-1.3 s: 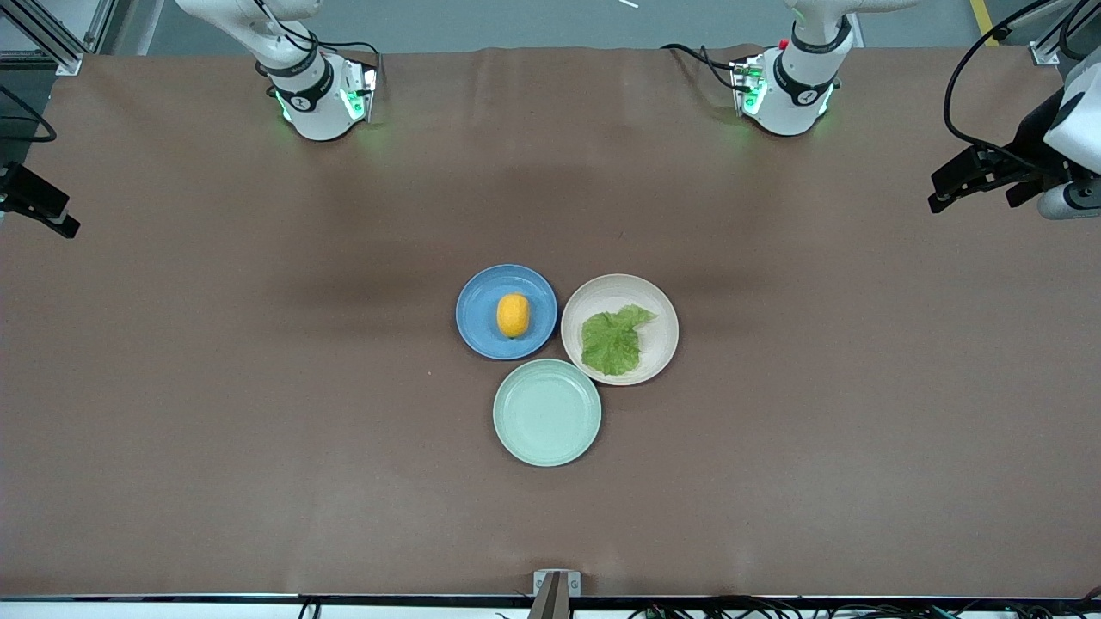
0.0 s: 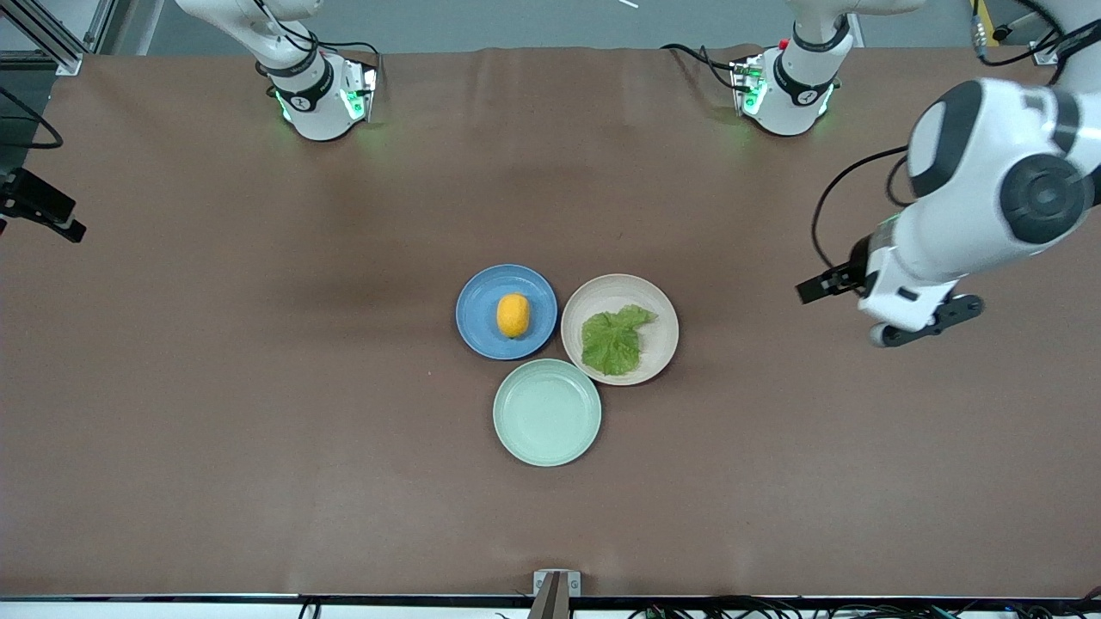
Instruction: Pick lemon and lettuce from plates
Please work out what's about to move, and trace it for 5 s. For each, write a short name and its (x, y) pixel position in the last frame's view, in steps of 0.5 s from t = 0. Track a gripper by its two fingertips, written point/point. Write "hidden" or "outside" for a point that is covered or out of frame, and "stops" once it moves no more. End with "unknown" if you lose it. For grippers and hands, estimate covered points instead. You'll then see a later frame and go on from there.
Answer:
yellow lemon: (513, 315) (513, 315) (513, 315) (513, 315) (513, 315) (513, 315) (513, 315) (513, 315) (437, 297) (292, 309) (191, 329)
green lettuce leaf: (614, 340) (614, 340) (614, 340) (614, 340) (614, 341) (615, 343) (638, 352) (758, 364) (814, 374) (815, 384) (809, 390)
robot's left gripper: (805, 294)/(859, 273) (710, 340)/(747, 305) (646, 357)/(671, 317) (622, 361)/(640, 324) (624, 356)/(637, 328) (629, 345)/(630, 342) (653, 371)/(654, 368) (780, 384)/(782, 381) (838, 395)/(840, 393) (830, 415)/(854, 395) (903, 410)/(944, 379)
robot's right gripper: (6, 231)/(81, 236) (81, 264)/(151, 263) (184, 297)/(250, 289) (365, 306)/(422, 305) (473, 315)/(521, 316) (491, 316)/(535, 316) (493, 309)/(533, 308) (496, 312)/(523, 312) (444, 287)/(476, 289) (226, 297)/(261, 296) (180, 317)/(210, 317)

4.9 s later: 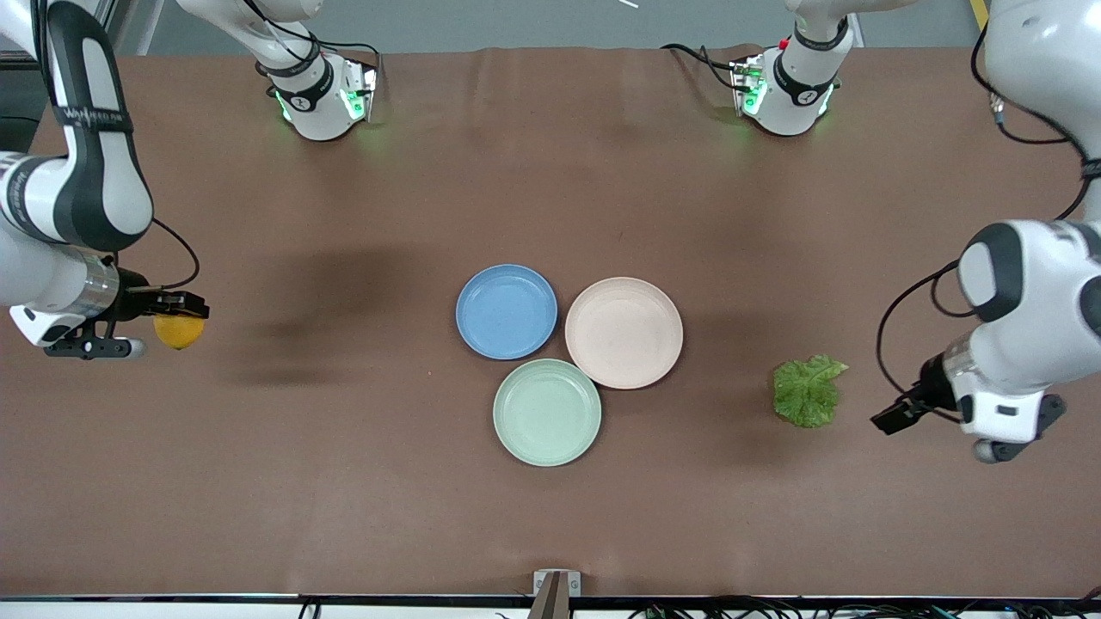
yellow lemon: (179, 327) (220, 334) (233, 341) (241, 345) stops
robot's left gripper: (881, 422)/(919, 390) (936, 375)/(987, 350) (956, 343)/(1019, 327) (951, 327)/(1022, 316) (970, 306)/(1044, 294) (973, 287)/(1044, 275) (972, 252)/(1038, 242) (927, 225)/(993, 218) (919, 219)/(986, 215) (915, 208)/(984, 205) (933, 211)/(1006, 206)
robot's right gripper: (173, 313)/(204, 313) (214, 324)/(241, 324) (225, 332)/(252, 332) (231, 337)/(258, 337) (194, 325)/(239, 324) (120, 269)/(173, 271) (32, 237)/(99, 240) outside/(55, 231) outside/(33, 228) stops

